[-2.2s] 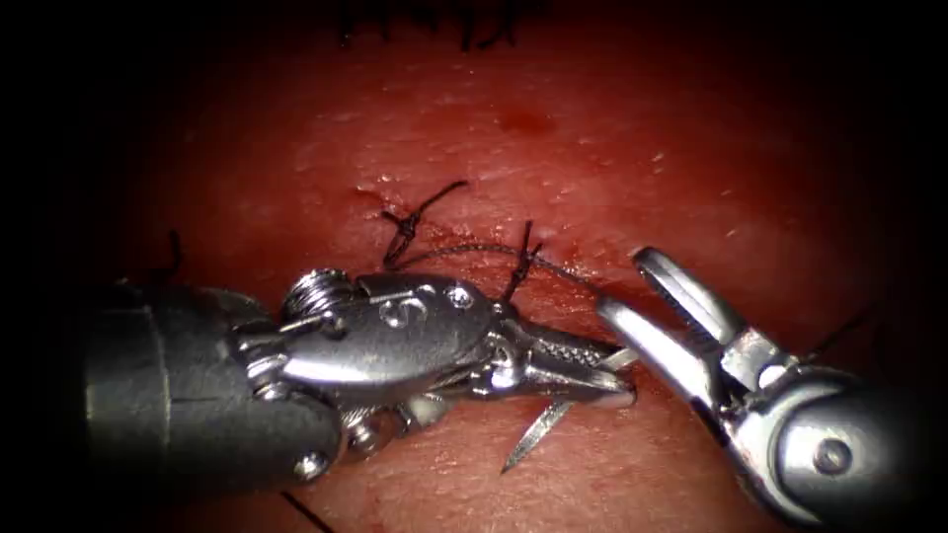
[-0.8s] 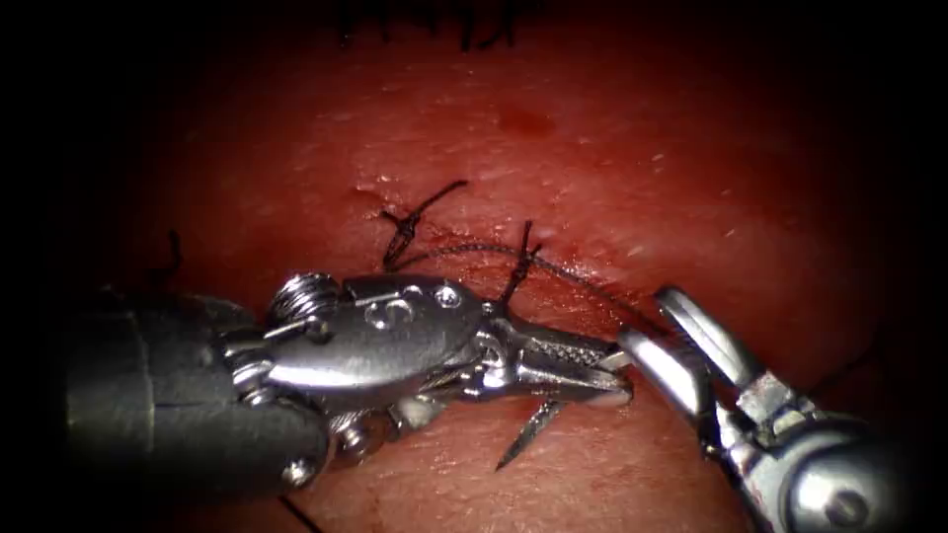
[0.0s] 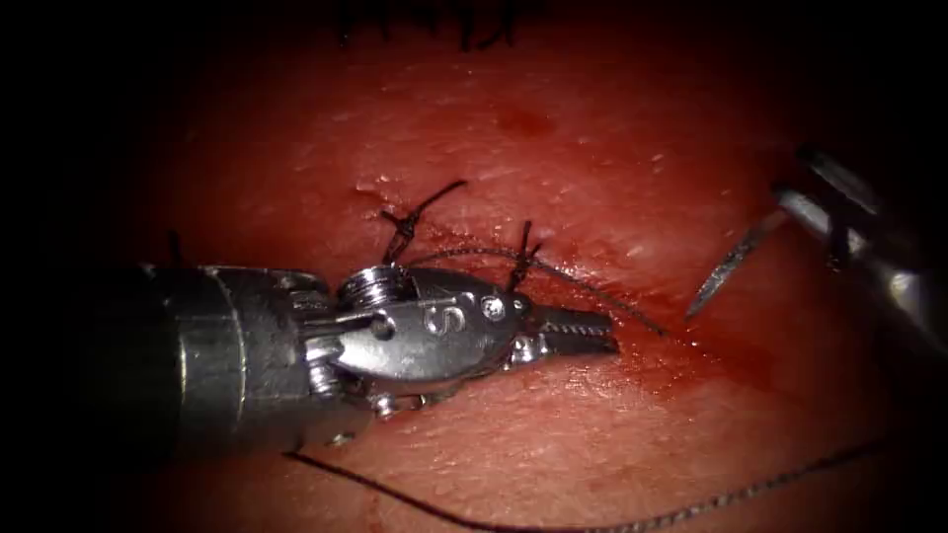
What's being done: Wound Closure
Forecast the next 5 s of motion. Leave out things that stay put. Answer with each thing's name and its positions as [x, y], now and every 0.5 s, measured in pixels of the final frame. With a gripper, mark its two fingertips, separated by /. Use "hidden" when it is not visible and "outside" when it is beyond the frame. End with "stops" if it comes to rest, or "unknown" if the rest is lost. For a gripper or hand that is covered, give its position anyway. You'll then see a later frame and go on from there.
curved suture needle: [773, 249] [719, 233] [691, 231] [699, 223] [695, 223] [678, 254] [655, 354] [643, 387] [639, 376] [635, 364] [629, 371]
black suture thread: [592, 400] [605, 363] [607, 349] [607, 348] [607, 348] [607, 351] [607, 365] stops
left gripper: [612, 321]/[618, 348] [625, 382]/[629, 402] [640, 427]/[643, 446] [636, 422]/[638, 441] [635, 384]/[638, 404] [620, 353]/[623, 374] [593, 342]/[596, 363] [582, 339]/[585, 360] stops
right gripper: [803, 151]/[779, 192] [736, 145]/[715, 183] [699, 151]/[680, 187] [705, 140]/[689, 175] [701, 139]/[685, 172] [679, 168]/[661, 199] [658, 262]/[640, 292] [648, 295]/[627, 326] [645, 287]/[621, 322] [641, 280]/[615, 318] [635, 285]/[607, 330]

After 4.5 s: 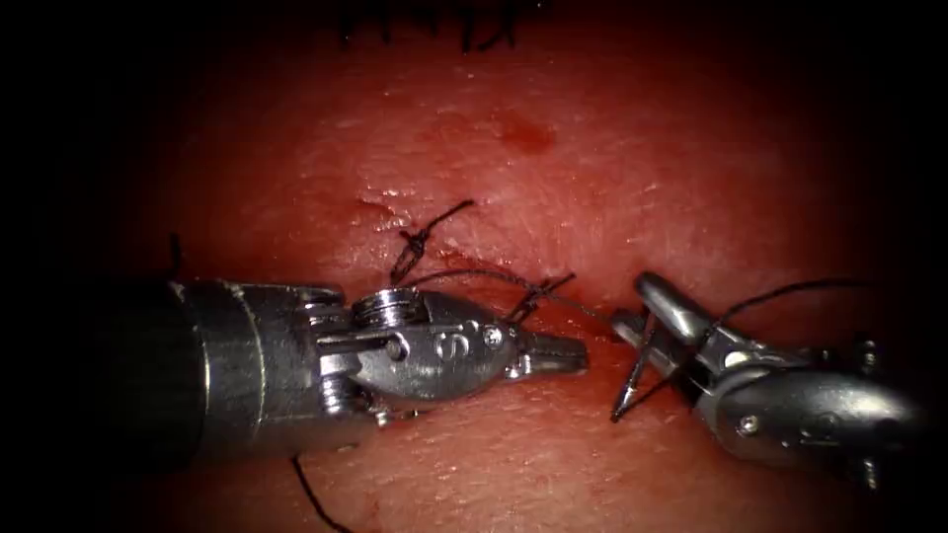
curved suture needle: [635, 364] [629, 371] [623, 378] [621, 380] [627, 374] [630, 366] [624, 355] [619, 361] [633, 369] [669, 299] [677, 236]
black suture thread: [607, 370] [604, 367] [602, 364] [600, 363] [600, 363] [600, 360] [600, 348] [603, 353] [619, 380] [616, 338] [603, 296]
right gripper: [641, 280]/[615, 318] [635, 285]/[607, 330] [628, 290]/[599, 341] [626, 293]/[596, 347] [632, 291]/[601, 343] [634, 287]/[602, 337] [622, 276]/[591, 325] [616, 292]/[594, 345] [632, 337]/[628, 399] [664, 320]/[625, 403] [705, 317]/[646, 404]

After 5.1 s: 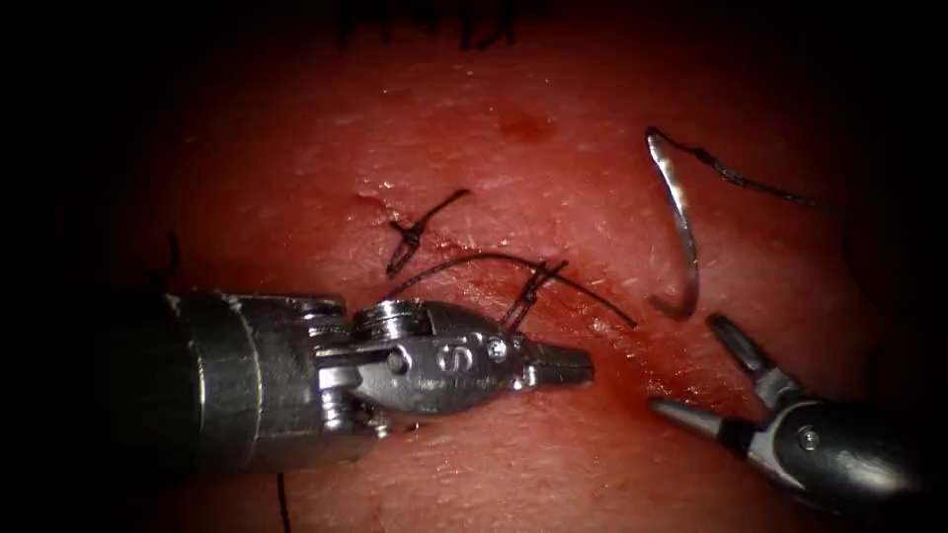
curved suture needle: [677, 225] [684, 219] [692, 213] [699, 207] [710, 166] [712, 147] [689, 158] [708, 178] [729, 207] [748, 244] [622, 303]
black suture thread: [600, 289] [590, 281] [580, 274] [570, 266] [548, 252] [548, 252] [548, 252] [554, 254] [563, 259] [578, 274] [592, 281]
left gripper: [591, 354]/[594, 378] [623, 328]/[629, 354] [654, 302]/[663, 330] [686, 275]/[698, 306] [703, 257]/[715, 288] [692, 234]/[704, 269] [649, 238]/[658, 270] [640, 229]/[650, 271] [628, 212]/[637, 274] [646, 179]/[687, 361] [658, 227]/[659, 376]
right gripper: [714, 318]/[652, 404] [751, 306]/[679, 388] [789, 295]/[706, 373] [827, 283]/[733, 357] [824, 295]/[734, 372] [840, 301]/[755, 370] [815, 218]/[727, 287] [765, 141]/[691, 203] [755, 145]/[727, 175] [782, 181]/[763, 221] [653, 228]/[640, 284]

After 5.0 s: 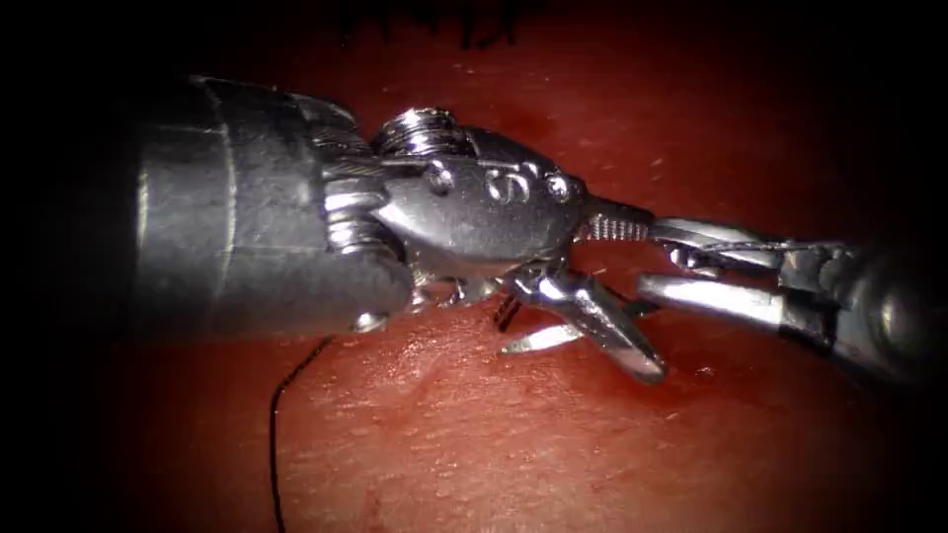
curved suture needle: [622, 303] [610, 329] [598, 355] [605, 361] [616, 363] [619, 363] [715, 317] [736, 256] [714, 234] [707, 244] [702, 241]
black suture thread: [592, 281] [599, 285] [606, 288] [627, 289] [652, 289] [652, 289] [652, 283] [640, 275] [630, 266] stops
left gripper: [658, 227]/[659, 376] [641, 277]/[645, 381] [625, 327]/[631, 385] [637, 336]/[637, 381] [655, 335]/[649, 373] [652, 339]/[647, 373] [610, 264]/[651, 427] [619, 322]/[647, 441] [631, 372]/[641, 423] [627, 397]/[635, 443] [628, 407]/[635, 456]
right gripper: [653, 228]/[640, 284] [638, 253]/[628, 311] [622, 278]/[617, 337] [659, 239]/[630, 341] [709, 185]/[649, 341] [652, 240]/[613, 302] [742, 219]/[712, 264] [759, 163]/[734, 202] [732, 150]/[709, 182] [721, 164]/[701, 194] [718, 158]/[699, 190]

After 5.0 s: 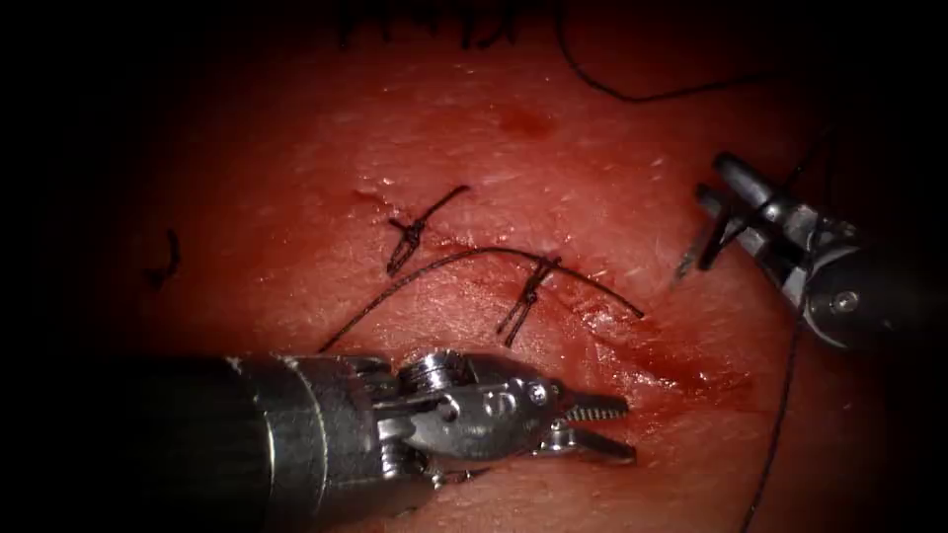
curved suture needle: [702, 241] [702, 237] [684, 302] [662, 381] [630, 382] [619, 357] [614, 324] [627, 311] [629, 309] [619, 317] [619, 320]
black suture thread: [630, 266] [630, 266] [630, 274] [630, 289] [644, 318] [644, 309] [644, 293] [644, 280] [644, 276] stops
left gripper: [628, 407]/[635, 456] [628, 404]/[637, 450] [628, 370]/[635, 416] [604, 363]/[612, 406] [607, 364]/[615, 404] [608, 368]/[615, 405] [611, 373]/[618, 406] [614, 375]/[621, 407] [615, 380]/[621, 409] [608, 382]/[614, 411] [569, 383]/[573, 407]
right gripper: [718, 158]/[699, 190] [717, 154]/[699, 185] [692, 225]/[673, 253] [677, 298]/[656, 326] [661, 351]/[641, 378] [655, 323]/[635, 352] [659, 280]/[626, 319] [684, 241]/[612, 310] [680, 223]/[622, 284] [651, 226]/[629, 257] [641, 225]/[621, 253]

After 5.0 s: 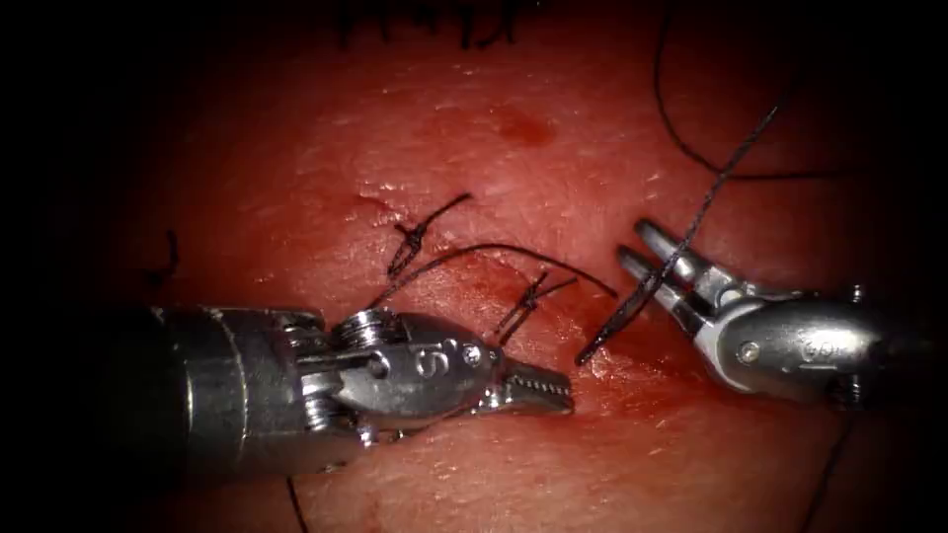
curved suture needle: [619, 320] [596, 333] [599, 334] [701, 375] [709, 381] [683, 368] [652, 368] [697, 360] [706, 353] [708, 347] [677, 339]
black suture thread: [640, 271] [621, 267] [598, 259] [655, 290] [667, 298] [658, 295] [628, 264] [660, 291] [667, 292] [662, 286] [655, 274]
right gripper: [641, 225]/[621, 253] [613, 240]/[592, 268] [583, 251]/[564, 281] [649, 274]/[628, 302] [681, 277]/[660, 303] [675, 277]/[656, 304] [627, 274]/[607, 309] [696, 244]/[648, 316] [734, 251]/[690, 342] [714, 275]/[682, 373] [675, 294]/[661, 344]

